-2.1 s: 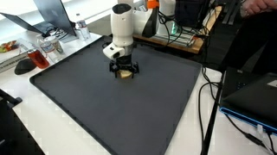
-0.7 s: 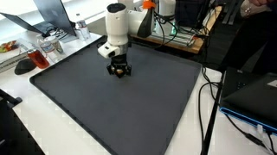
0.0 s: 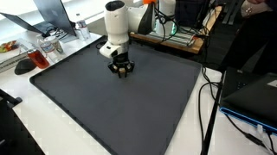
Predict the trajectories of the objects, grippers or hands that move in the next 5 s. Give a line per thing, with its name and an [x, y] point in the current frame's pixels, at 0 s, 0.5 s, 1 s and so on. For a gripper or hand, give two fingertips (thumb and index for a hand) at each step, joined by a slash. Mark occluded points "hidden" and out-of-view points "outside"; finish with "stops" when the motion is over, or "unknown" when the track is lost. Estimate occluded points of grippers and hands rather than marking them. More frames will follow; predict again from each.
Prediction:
human hand: [256, 0]/[258, 2] [253, 3]/[252, 8] [250, 6]/[247, 13] [250, 6]/[247, 13] [250, 7]/[247, 13] [250, 7]/[247, 13] [250, 7]/[247, 14] [251, 7]/[247, 14] [251, 7]/[247, 14] [252, 8]/[248, 14] [255, 7]/[251, 13]
gripper: [120, 77]/[126, 77] [117, 76]/[130, 74] [118, 75]/[129, 73] [121, 75]/[125, 74] [122, 74]/[124, 74] [123, 71]/[124, 71] [125, 69]/[126, 69] [126, 68]/[127, 68] [125, 68]/[128, 67] [123, 67]/[135, 65] [124, 60]/[139, 60]

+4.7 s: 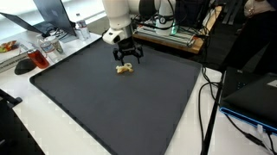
human hand: [252, 8]/[249, 14] [256, 6]/[252, 13] [260, 6]/[255, 12] [260, 6]/[256, 12] [259, 6]/[255, 12] [258, 6]/[254, 12] [257, 6]/[253, 12] [254, 9]/[251, 15] [253, 10]/[249, 16] [255, 10]/[251, 16] [259, 11]/[255, 17]
gripper: [124, 65]/[138, 63] [125, 58]/[140, 60] [130, 57]/[142, 63] [130, 59]/[140, 64] [129, 57]/[137, 62] [132, 59]/[141, 64] [129, 54]/[139, 59] [127, 46]/[141, 50] [124, 43]/[141, 48] [118, 53]/[135, 58] [118, 61]/[136, 66]

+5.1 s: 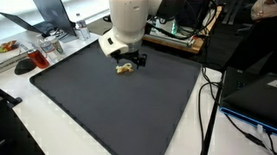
human hand: [260, 11]/[255, 17] [268, 9]/[264, 15] outside outside outside [267, 6]/[263, 12] [257, 7]/[253, 13] [251, 9]/[247, 15] [249, 10]/[245, 16] [248, 10]/[244, 16] [246, 10]/[242, 16]
gripper: [119, 61]/[136, 67] [124, 64]/[139, 73] [132, 66]/[145, 79] [138, 67]/[148, 81] [138, 62]/[147, 76] [134, 56]/[142, 68] [127, 48]/[137, 59] [122, 42]/[134, 52] [115, 44]/[129, 48] [110, 49]/[124, 49] [109, 55]/[122, 53]

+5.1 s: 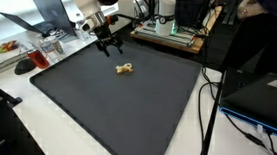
human hand: [245, 10]/[242, 16] [242, 9]/[238, 15] [239, 8]/[236, 14] [241, 6]/[237, 12] [245, 6]/[242, 12] [250, 6]/[247, 12] [253, 6]/[249, 12] stops
gripper: [109, 56]/[121, 53] [109, 60]/[120, 56] [112, 62]/[123, 58] [116, 60]/[129, 57] [118, 58]/[132, 56] [118, 58]/[132, 57] [119, 60]/[133, 58] [121, 63]/[135, 60] [118, 65]/[131, 62] [115, 67]/[129, 63] [115, 69]/[127, 64]

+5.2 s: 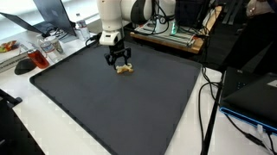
gripper: [115, 69]/[126, 65] [117, 70]/[125, 66] [120, 69]/[122, 68] [121, 69]/[122, 68] [121, 68]/[122, 68] [122, 69]/[122, 68] [122, 69]/[122, 68] [121, 69]/[123, 68] [116, 69]/[125, 66] [110, 66]/[124, 61] [113, 63]/[127, 60]

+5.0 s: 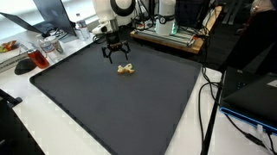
human hand: [257, 6]/[253, 12] [262, 6]/[258, 12] [265, 6]/[261, 12] outside outside outside outside outside [255, 7]/[251, 13] [253, 8]/[249, 14] [249, 9]/[245, 15]
gripper: [113, 63]/[127, 60] [115, 58]/[129, 58] [118, 55]/[132, 56] [124, 53]/[137, 55] [128, 48]/[140, 54] [134, 51]/[144, 57] [134, 56]/[144, 63] [126, 58]/[137, 64] [117, 56]/[131, 59] [111, 55]/[126, 55] [107, 54]/[122, 52]

